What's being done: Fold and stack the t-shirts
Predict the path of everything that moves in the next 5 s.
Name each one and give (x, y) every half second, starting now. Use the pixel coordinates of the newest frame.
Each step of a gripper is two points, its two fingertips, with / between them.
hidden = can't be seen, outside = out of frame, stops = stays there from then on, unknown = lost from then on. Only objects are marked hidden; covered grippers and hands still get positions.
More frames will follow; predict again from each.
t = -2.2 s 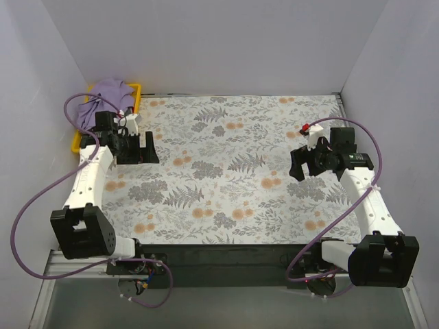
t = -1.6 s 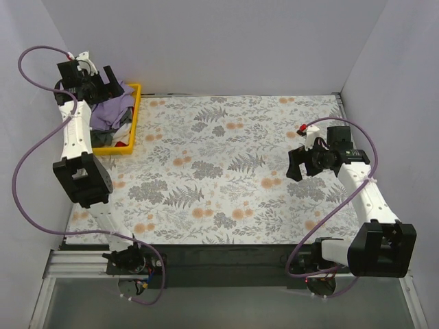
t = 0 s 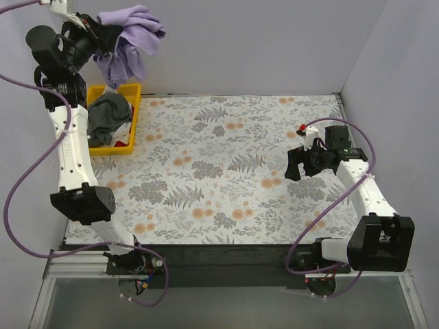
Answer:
purple t-shirt: (128, 44) (185, 135) (202, 181) (202, 181) (202, 180) (203, 177) (217, 169) (226, 174) stops
robot's left gripper: (118, 26)/(120, 26) (161, 125)/(172, 130) (162, 184)/(171, 187) (158, 193)/(168, 194) (161, 197)/(171, 197) (164, 183)/(166, 183) (159, 172)/(160, 172) (153, 171)/(166, 172) (168, 193)/(178, 202) (171, 203)/(182, 214) (172, 205)/(182, 215)
robot's right gripper: (285, 175)/(303, 168) (287, 172)/(305, 164) (257, 185)/(265, 173) (224, 199)/(226, 188) (228, 189)/(229, 187) (243, 163)/(243, 163) (324, 169)/(324, 169) (315, 190)/(315, 190) (316, 187)/(320, 182) (315, 194)/(321, 185) (319, 189)/(319, 188)

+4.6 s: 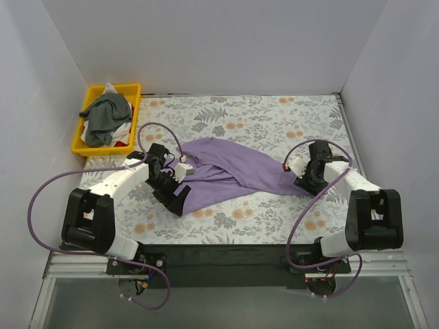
purple t-shirt: (226, 174) (226, 174) (226, 173) (225, 172) (233, 150) (240, 131) (243, 126) (240, 121) (239, 131) (241, 143) (240, 141)
robot's left gripper: (170, 204)/(182, 215) (173, 207)/(182, 218) (176, 209)/(183, 220) (178, 211)/(181, 216) (176, 169)/(177, 170) (162, 89)/(164, 90) (145, 72)/(147, 73) (130, 66)/(132, 67) (96, 78)/(99, 79) (67, 98)/(71, 99) (95, 77)/(97, 78)
robot's right gripper: (315, 195)/(320, 186) (319, 188)/(319, 188) (314, 168)/(314, 168) (312, 160)/(312, 160) (327, 128)/(327, 128) (376, 92)/(376, 92) (379, 81)/(379, 81) (386, 67)/(386, 67) (400, 59)/(400, 59) (384, 57)/(384, 57) (396, 31)/(396, 31)

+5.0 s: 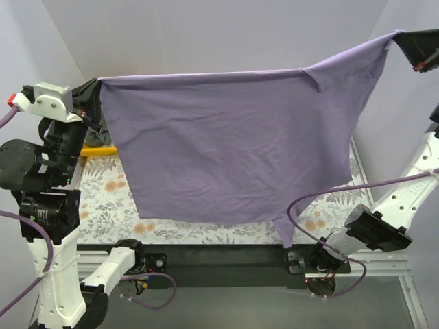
purple t-shirt: (239, 140) (209, 120) (244, 121) (243, 170) (234, 186) (232, 184) (232, 182) (231, 183) stops
robot's left gripper: (95, 77)/(98, 78) (93, 78)/(96, 79) (76, 78)/(79, 79) (84, 87)/(87, 87) (152, 129)/(154, 129) (166, 126)/(167, 126) (162, 123)/(163, 124) (158, 126)/(160, 127) (157, 125)/(159, 125) (159, 128)/(160, 129) (161, 131)/(162, 131)
robot's right gripper: (395, 31)/(395, 31) (347, 32)/(347, 32) (408, 40)/(408, 40) (391, 41)/(391, 41) (304, 97)/(304, 97) (296, 100)/(296, 100) (290, 106)/(290, 106) (284, 115)/(284, 115) (253, 153)/(253, 153) (251, 135)/(256, 128) (269, 147)/(275, 138)

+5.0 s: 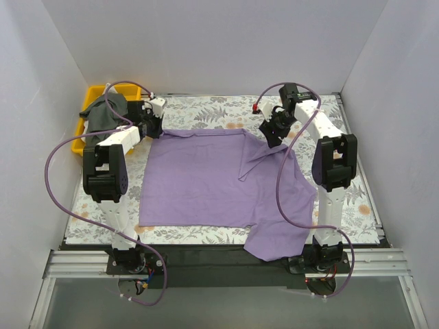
purple t-shirt: (230, 186) (230, 186) (230, 186) (233, 183) (234, 181) (233, 180) (233, 180) (233, 180) (234, 178) (235, 176) (235, 175)
robot's left gripper: (161, 131)/(162, 131) (161, 131)/(163, 132) (161, 131)/(162, 132) (157, 127)/(159, 127) (154, 128)/(155, 128) (154, 128)/(162, 129) (160, 132)/(168, 133) (163, 141)/(170, 141) (164, 141)/(171, 142) (164, 140)/(171, 140) (169, 125)/(175, 125)
robot's right gripper: (269, 147)/(275, 138) (268, 150)/(272, 141) (268, 149)/(268, 149) (304, 127)/(304, 127) (301, 127)/(301, 127) (300, 126)/(309, 120) (266, 146)/(272, 137) (272, 149)/(272, 149) (282, 104)/(282, 104) (277, 104)/(289, 90) (292, 94)/(306, 79)

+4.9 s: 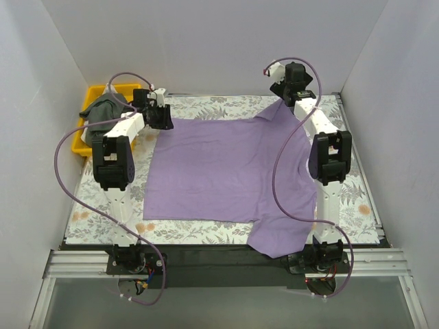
robot's left gripper: (168, 127)/(174, 127) (171, 127)/(176, 127) (166, 130)/(170, 131) (164, 129)/(170, 130) (162, 111)/(171, 111) (162, 114)/(172, 114) (163, 122)/(172, 122) (158, 121)/(166, 121) (160, 118)/(166, 119) (164, 119)/(167, 119) (165, 119)/(166, 119)
robot's right gripper: (291, 92)/(305, 78) (290, 113)/(300, 103) (293, 135)/(300, 128) (295, 125)/(303, 119) (284, 114)/(299, 108) (285, 117)/(297, 113) (288, 119)/(291, 118) stops

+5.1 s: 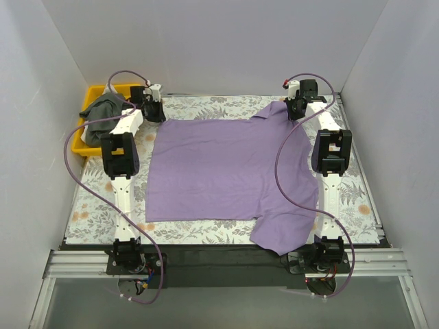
purple t-shirt: (236, 174) (237, 172) (239, 169) (238, 170) (239, 176) (240, 181) stops
robot's left gripper: (165, 119)/(166, 119) (159, 118)/(160, 118) (158, 111)/(159, 111) (155, 112)/(156, 112) (152, 122)/(153, 122) (152, 135)/(153, 136) (151, 146)/(152, 146) (151, 155)/(156, 157) (190, 115)/(198, 121) (249, 135)/(258, 140) (266, 131)/(275, 138)
robot's right gripper: (290, 118)/(290, 118) (293, 114)/(293, 114) (297, 110)/(297, 110) (299, 111)/(299, 111) (301, 124)/(301, 124) (300, 137)/(300, 137) (301, 142)/(301, 142) (298, 151)/(306, 146) (301, 124)/(312, 121) (296, 129)/(305, 127) (294, 129)/(302, 128)

